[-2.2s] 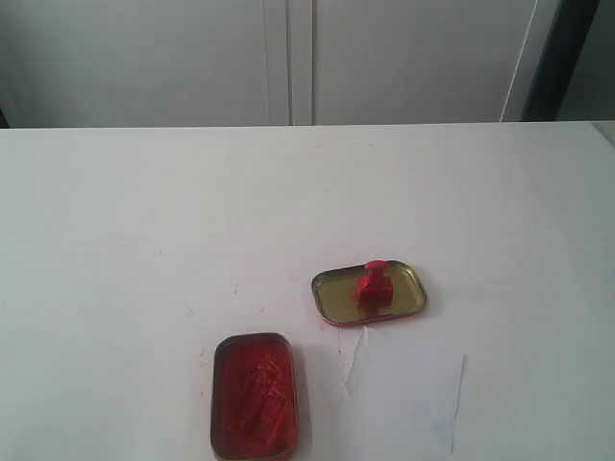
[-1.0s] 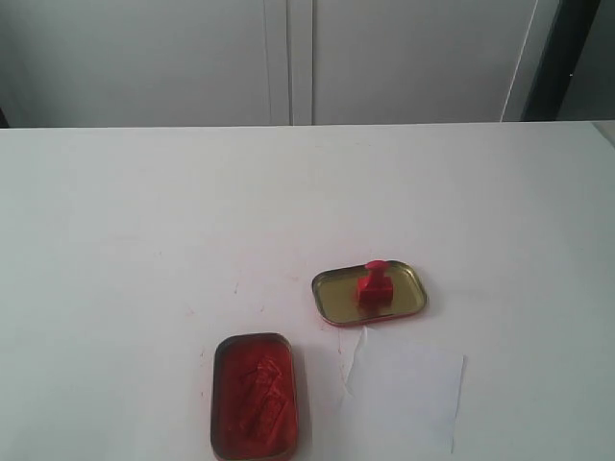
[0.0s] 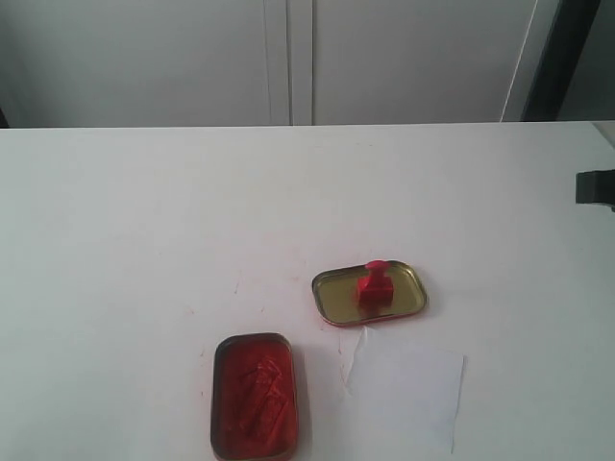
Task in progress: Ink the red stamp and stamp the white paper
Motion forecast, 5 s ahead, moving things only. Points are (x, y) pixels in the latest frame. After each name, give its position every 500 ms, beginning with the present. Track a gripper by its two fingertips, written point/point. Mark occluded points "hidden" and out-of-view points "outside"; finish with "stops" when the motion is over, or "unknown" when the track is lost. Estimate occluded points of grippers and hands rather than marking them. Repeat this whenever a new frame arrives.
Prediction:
red stamp: (375, 284) (375, 284) (375, 284) (375, 284) (375, 284) (375, 284) (375, 284) (375, 284) (375, 284) (375, 282) (359, 267)
robot's right gripper: outside (568, 205)/(568, 205) (456, 235)/(456, 235) (388, 255)/(388, 255) (379, 267)/(379, 265) (376, 272)/(373, 251) (374, 284)/(370, 263) (375, 295)/(371, 275) (374, 294)/(372, 281) (373, 289)/(372, 280) (371, 251)/(374, 242)

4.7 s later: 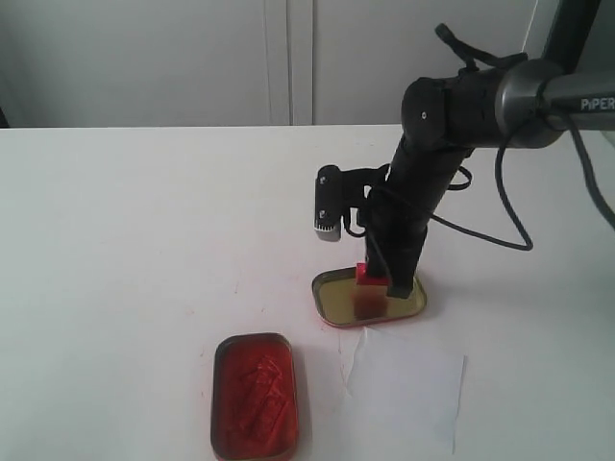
red stamp: (374, 264) (350, 270) (307, 293) (258, 343) (250, 360) (252, 363) (252, 363) (252, 363) (252, 363) (252, 355) (252, 352)
robot's right gripper: (372, 275)/(372, 265) (371, 248)/(376, 240) (294, 296)/(302, 287) (254, 353)/(263, 343) (247, 363)/(257, 353) (251, 361)/(261, 352) (254, 361)/(264, 353) (256, 368)/(266, 359) (256, 369)/(266, 361) (252, 354)/(263, 345) (252, 350)/(262, 341)

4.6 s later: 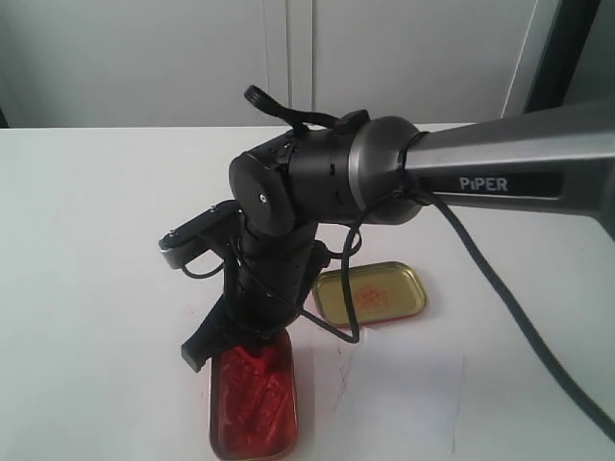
red stamp: (252, 352) (252, 352) (252, 352) (252, 341) (252, 341) (253, 335) (255, 328) hidden hidden hidden (390, 356)
robot's right gripper: (251, 350)/(261, 341) (252, 350)/(262, 341) (252, 350)/(263, 342) (250, 339)/(260, 331) (250, 339)/(260, 331) (249, 335)/(259, 327) (247, 328)/(257, 320) (287, 329)/(298, 321) (371, 336)/(382, 329) (390, 359)/(400, 351) (393, 364)/(403, 356)

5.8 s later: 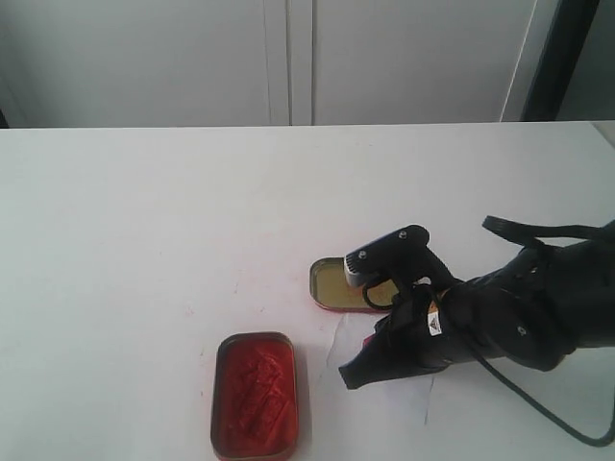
red stamp: (381, 350) hidden hidden hidden hidden (407, 375) (411, 379) (405, 363) (399, 348) (395, 344) (394, 349)
white paper: (379, 368) (376, 365) (374, 362) (373, 361) (374, 362) (390, 376) (403, 389) (395, 374) (390, 362) (389, 357) (389, 363)
robot's right gripper: (385, 368)/(395, 362) (383, 369)/(392, 363) (384, 370)/(393, 364) (384, 370)/(394, 364) (385, 370)/(394, 365) (401, 380)/(411, 374) (407, 381)/(418, 376) (400, 367)/(411, 362) (392, 341)/(403, 337) (390, 339)/(401, 334) (391, 349)/(401, 344)

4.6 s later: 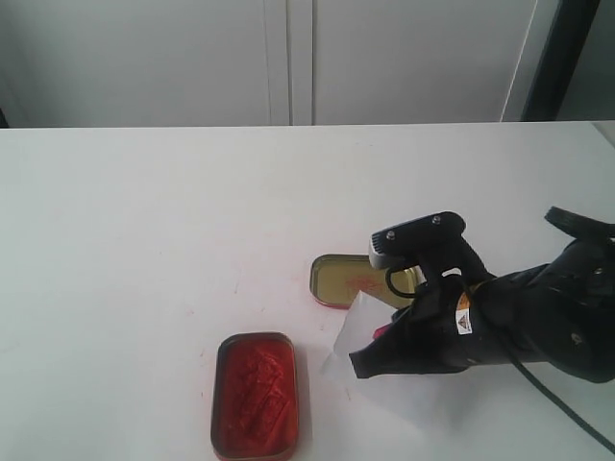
red stamp: (395, 345) (394, 351) (393, 343) (396, 356) (397, 367) (406, 354) (419, 326) (431, 297) (440, 298) (449, 299) (454, 302)
white paper: (389, 358) (389, 364) (387, 357) (389, 369) (390, 378) stops
robot's right gripper: (392, 344)/(403, 340) (391, 349)/(402, 344) (390, 342)/(400, 338) (397, 360)/(407, 356) (390, 358)/(400, 355) (382, 349)/(393, 347) (376, 284)/(387, 282) (424, 294)/(436, 294) (453, 264)/(462, 267) (443, 269)/(449, 275) (446, 290)/(452, 297)

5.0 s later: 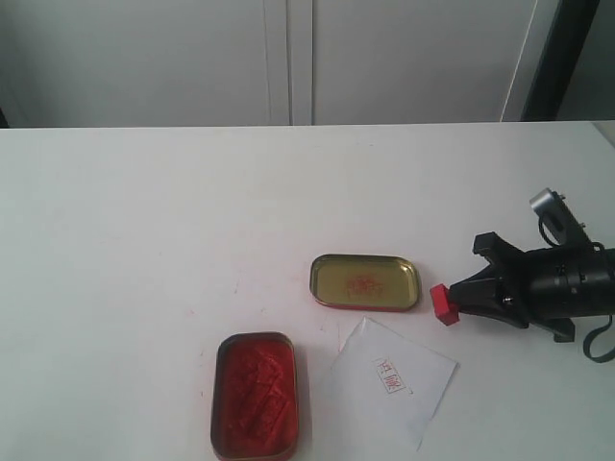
red stamp: (454, 303) (461, 309) (467, 314) stops
robot's right gripper: (445, 292)/(451, 298) (446, 291)/(461, 308) (462, 292)/(485, 316) (489, 259)/(511, 278) (492, 246)/(493, 246) (534, 256)/(534, 256) outside outside outside outside outside

